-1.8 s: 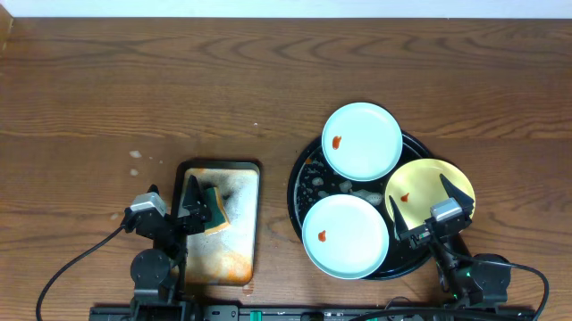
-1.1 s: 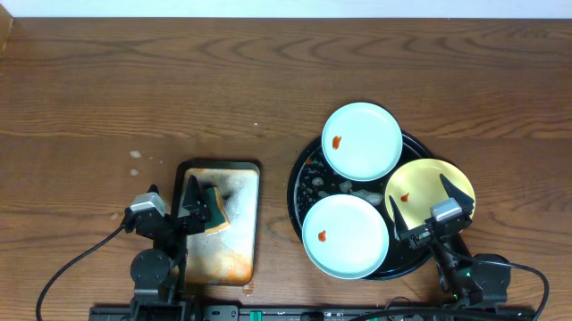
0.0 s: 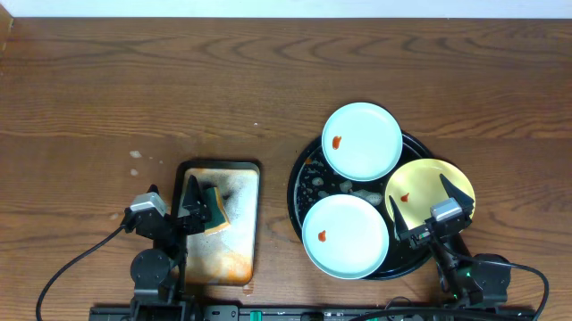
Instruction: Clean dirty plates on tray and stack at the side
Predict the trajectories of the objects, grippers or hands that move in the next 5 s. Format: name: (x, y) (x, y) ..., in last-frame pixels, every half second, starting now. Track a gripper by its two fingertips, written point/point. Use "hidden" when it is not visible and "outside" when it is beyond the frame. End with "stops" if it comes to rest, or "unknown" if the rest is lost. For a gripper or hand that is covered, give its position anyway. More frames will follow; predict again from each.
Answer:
robot's left gripper: (156, 187)/(191, 180) (165, 186)/(200, 181) (153, 173)/(195, 170) (172, 171)/(212, 166) (175, 216)/(211, 199) (208, 215)/(211, 213) (209, 214)/(211, 213) (194, 206)/(207, 201) (200, 217)/(202, 216) (200, 203)/(202, 202) (204, 209)/(205, 208)
robot's right gripper: (391, 196)/(439, 177) (389, 197)/(435, 178) (400, 187)/(449, 167) (388, 157)/(429, 149) (383, 157)/(419, 153) stops

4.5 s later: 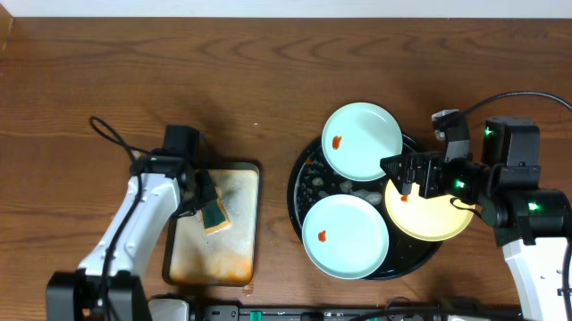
green and yellow sponge: (213, 210) (212, 212) (214, 216) (214, 220) (219, 224) (219, 224) (218, 225) (209, 228) (208, 228) (217, 228) (226, 223)
rectangular tray of soapy water: (213, 222) (212, 223) (214, 226) (215, 228) (219, 233) stops
robot's left gripper: (200, 202)/(201, 201) (204, 209)/(205, 208) (205, 205)/(210, 203) (205, 216)/(207, 215) (210, 217)/(214, 215) (204, 217)/(222, 208) (218, 224)/(220, 223) (205, 219)/(224, 210) (208, 225)/(214, 222) (216, 220)/(218, 220) (214, 217)/(233, 212)

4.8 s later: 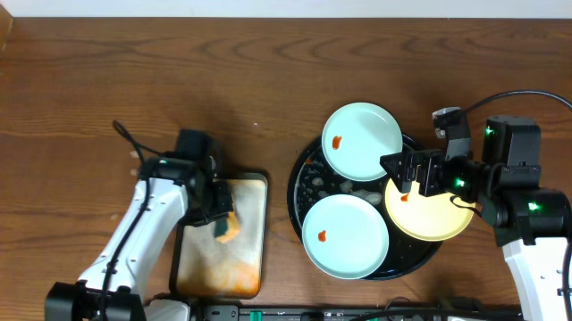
green and yellow sponge: (224, 223) (229, 224) (232, 225) (232, 226) (230, 229) (230, 230) (230, 230) (229, 231) (227, 224) (225, 227) (229, 206)
robot's left gripper: (220, 214)/(228, 212) (215, 213)/(233, 207) (231, 218)/(238, 217) (224, 226)/(238, 225) (220, 213)/(238, 210) (232, 233)/(233, 232) (221, 226)/(240, 223) (229, 230)/(237, 227) (228, 229)/(230, 229) (226, 214)/(228, 214) (223, 221)/(225, 220)
robot's right gripper: (383, 158)/(419, 154) (383, 158)/(419, 154) (382, 158)/(419, 154) (382, 158)/(419, 154) (382, 158)/(419, 154) (382, 158)/(419, 154) (383, 158)/(420, 154) (383, 158)/(421, 154) (383, 158)/(421, 154) (387, 161)/(427, 159) (391, 160)/(431, 161)

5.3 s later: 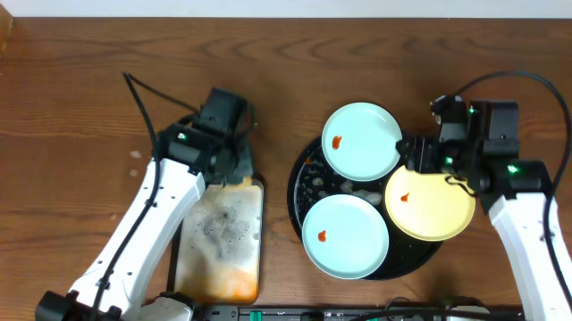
green and yellow sponge: (237, 169) (282, 132) (305, 127) (318, 129) (344, 137) (353, 147) (352, 158) (350, 169) (337, 167) (324, 162) (310, 167)
pale green plate: (362, 142) (362, 142) (362, 143) (362, 149) (358, 157) (357, 160) (358, 162) (360, 163) (359, 163) (356, 164) (364, 161)
yellow plate: (430, 200) (430, 200) (430, 200) (430, 202) (430, 204) (430, 205) (431, 207) (431, 209) (432, 209) (432, 207) (431, 214)
robot's left gripper: (235, 163)/(237, 162) (284, 126)/(286, 126) (298, 121)/(300, 121) (313, 122)/(315, 123) (350, 137)/(352, 137) (352, 152)/(354, 152) (355, 162)/(357, 161) (357, 172)/(358, 171) (332, 166)/(334, 166) (318, 157)/(320, 158) (310, 165)/(312, 165)
robot's right gripper: (399, 144)/(424, 144) (398, 138)/(413, 139) (398, 144)/(403, 145) (401, 151)/(401, 151) (396, 153)/(396, 153) (395, 155)/(395, 155) (398, 156)/(398, 156) (398, 157)/(398, 157) (398, 157)/(398, 157) (394, 159)/(394, 159) (408, 155)/(408, 155)

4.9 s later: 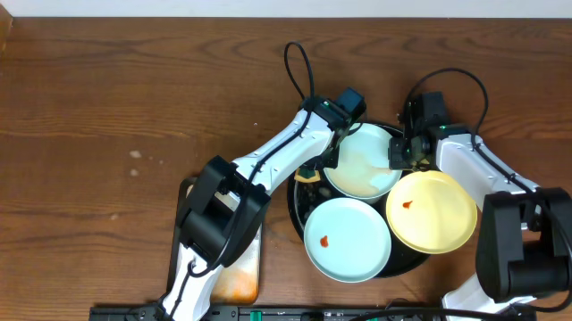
green and yellow sponge: (310, 166) (307, 169) (284, 182) (238, 215) (210, 234) stops
pale green plate: (362, 161) (367, 160) (367, 160) (367, 160) (366, 160) (366, 160) (371, 153) (382, 141) (385, 139) (382, 135) (378, 132)
robot's left gripper: (310, 163)/(312, 163) (316, 159)/(318, 159) (265, 168)/(267, 168) (214, 215)/(216, 214) (203, 223)/(222, 214) (198, 226)/(230, 211) stops
robot's right gripper: (403, 158)/(403, 158) (424, 130)/(424, 130) (419, 141)/(419, 141) (413, 147)/(413, 147) (403, 154)/(416, 154) (401, 161)/(409, 161) (407, 154)/(407, 154) (421, 124)/(421, 124) (409, 119)/(409, 119) stops

